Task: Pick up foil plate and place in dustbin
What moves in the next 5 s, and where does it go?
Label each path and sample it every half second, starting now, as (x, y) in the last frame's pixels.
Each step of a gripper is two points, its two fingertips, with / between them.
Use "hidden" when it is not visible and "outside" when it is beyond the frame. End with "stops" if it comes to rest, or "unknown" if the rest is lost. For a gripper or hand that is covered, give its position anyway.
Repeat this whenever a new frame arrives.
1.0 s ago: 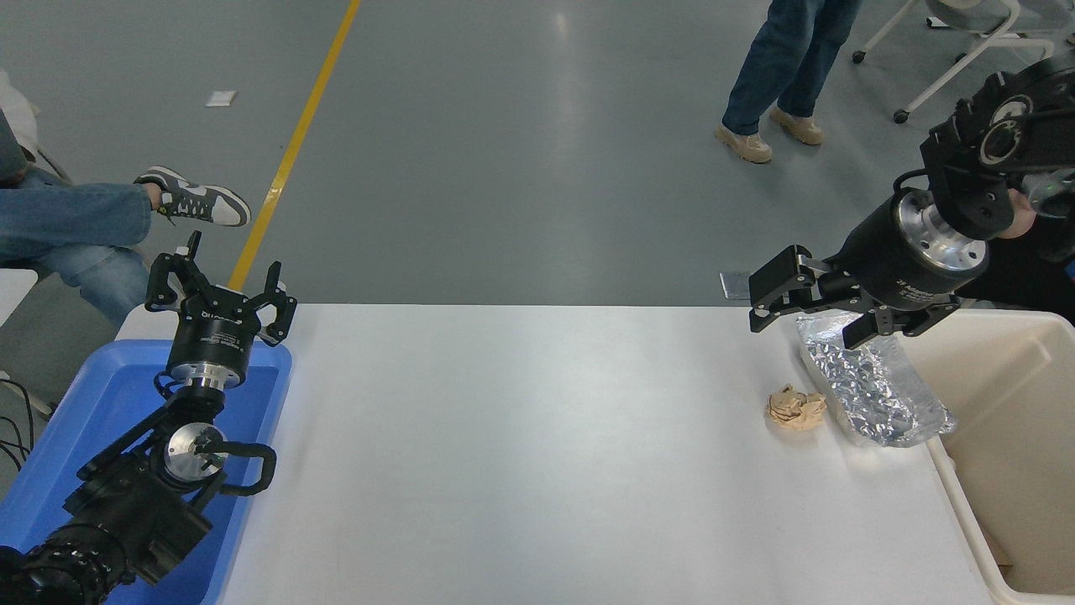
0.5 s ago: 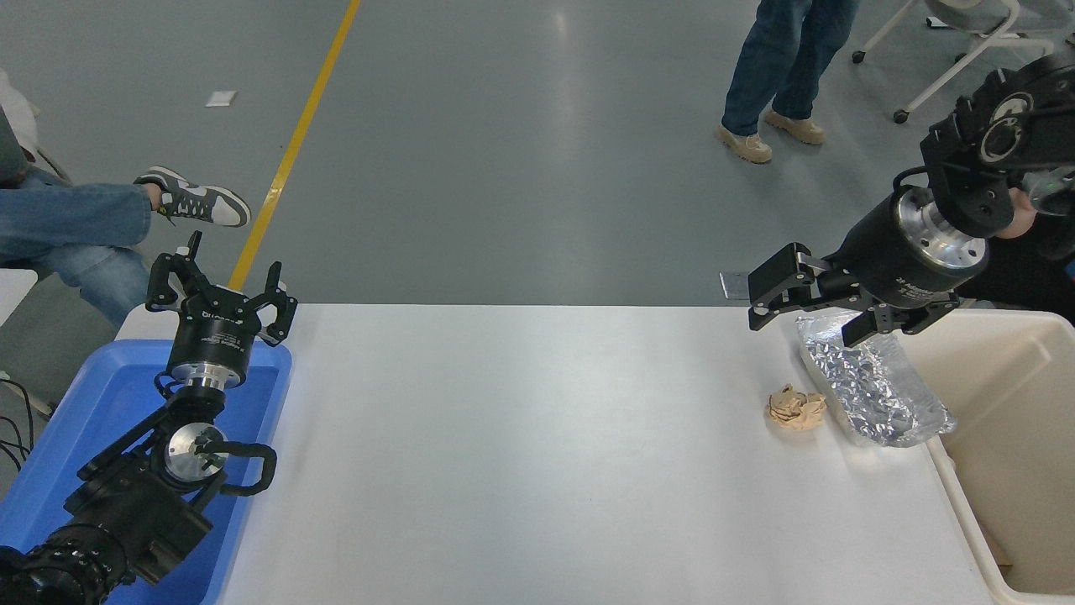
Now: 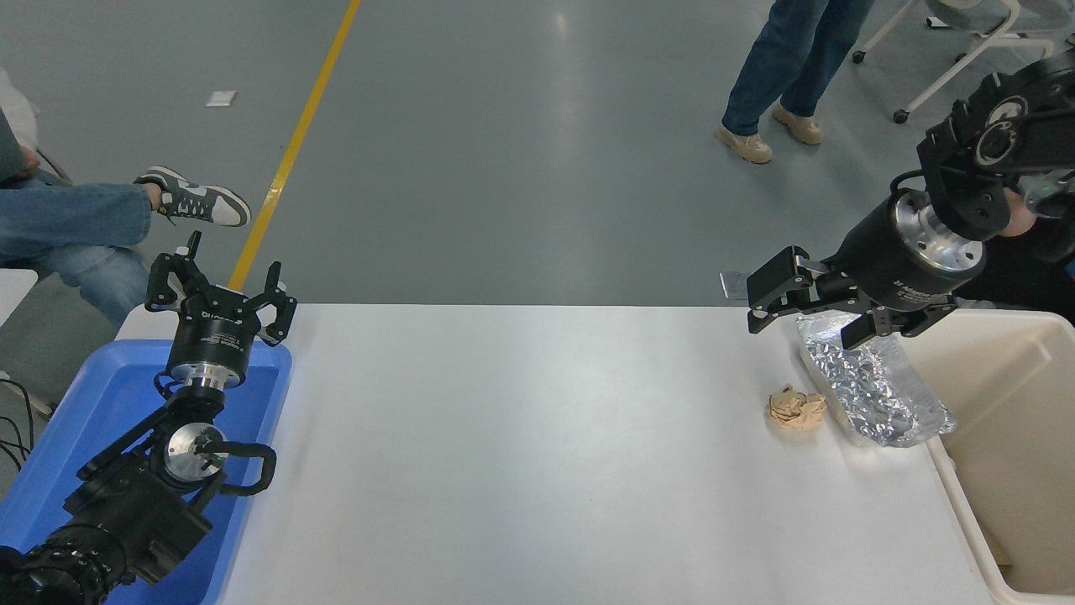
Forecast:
robot's right gripper: (763, 327)/(849, 342) (764, 332)/(851, 347) (773, 322)/(858, 339) (785, 325)/(870, 344) (848, 308)/(929, 332) (924, 319)/(983, 375) (931, 367)/(970, 431) (914, 392)/(941, 456) (905, 417)/(927, 460) (893, 444)/(898, 454) (895, 450)/(895, 450)

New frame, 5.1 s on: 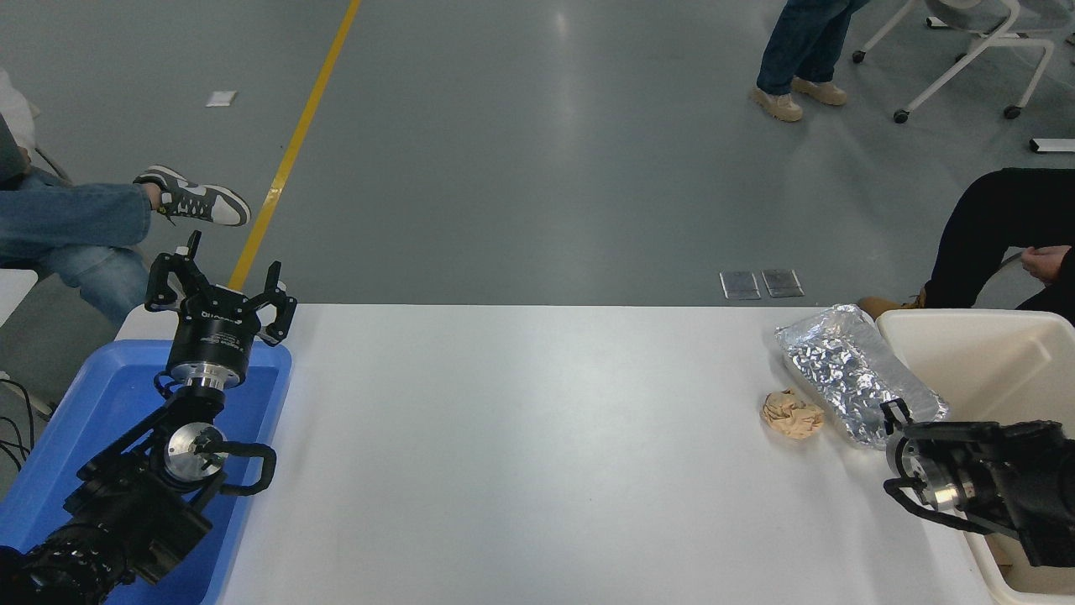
foil plate: (858, 375) (873, 341) (902, 260) (944, 171) (999, 157) (1073, 235) (1069, 352) hidden hidden hidden hidden
robot's right gripper: (896, 448)/(896, 448) (904, 423)/(904, 423) (941, 331)/(941, 331) (1007, 240)/(1007, 240) (1063, 228)/(1063, 228) outside outside outside (1049, 331)/(1066, 400) (827, 163)/(869, 213) (710, 205)/(776, 235)

